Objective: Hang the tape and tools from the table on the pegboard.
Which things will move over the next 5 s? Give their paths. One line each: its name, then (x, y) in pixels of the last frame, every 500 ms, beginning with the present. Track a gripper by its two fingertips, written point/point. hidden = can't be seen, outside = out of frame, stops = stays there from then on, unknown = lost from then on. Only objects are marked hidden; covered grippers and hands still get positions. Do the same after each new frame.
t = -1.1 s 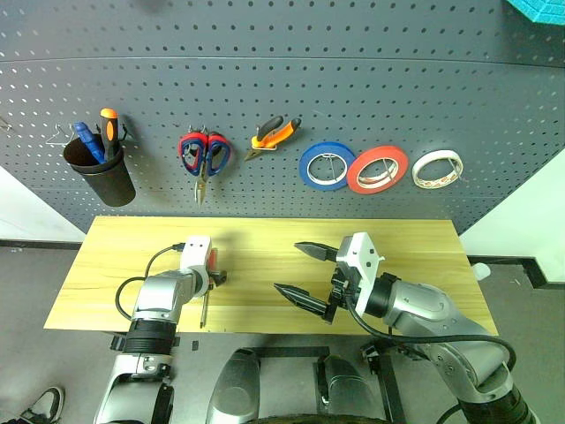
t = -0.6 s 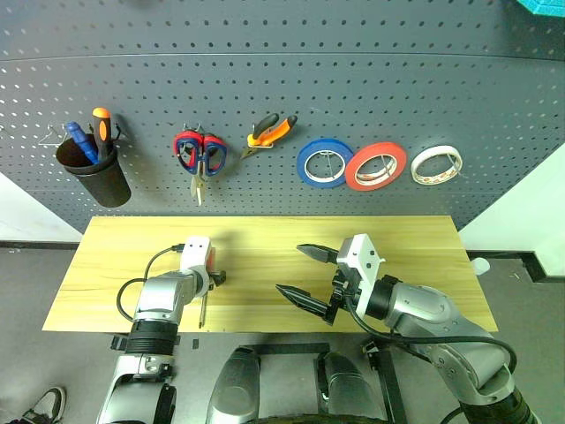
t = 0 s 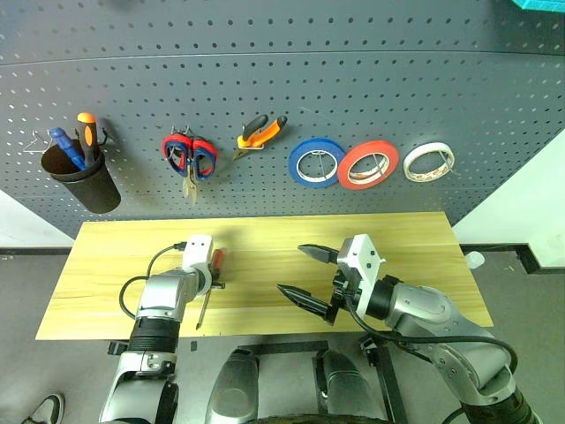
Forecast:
red-handled screwdriver: (210, 282) (190, 261) (169, 241) (154, 200) (136, 144) (129, 94) (129, 81) (131, 109) hidden (147, 153) hidden
left gripper: (206, 269)/(217, 271) (184, 251)/(198, 252) (162, 233)/(178, 233) (146, 191)/(165, 192) (124, 129)/(148, 131) (116, 76)/(140, 79) (115, 63)/(139, 66) (118, 95)/(139, 97) (102, 103)/(136, 102) (64, 66)/(127, 67) (152, 89)/(206, 112)
right gripper: (298, 246)/(276, 284) (298, 241)/(278, 278) (299, 235)/(280, 272) (294, 228)/(277, 267) (288, 189)/(269, 231) (288, 163)/(265, 206) (291, 145)/(266, 187) (296, 146)/(269, 188) (299, 155)/(274, 195) (300, 160)/(275, 200) (326, 179)/(301, 215)

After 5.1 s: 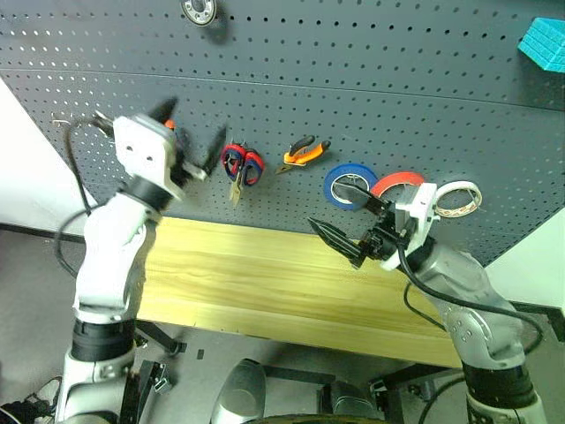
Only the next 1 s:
red-handled screwdriver: hidden (156, 163) (142, 172)
left gripper: (177, 97)/(226, 125) (215, 237)/(244, 254) (217, 297)/(240, 313)
right gripper: (332, 184)/(307, 218) (371, 238)/(340, 256) (387, 291)/(358, 302)

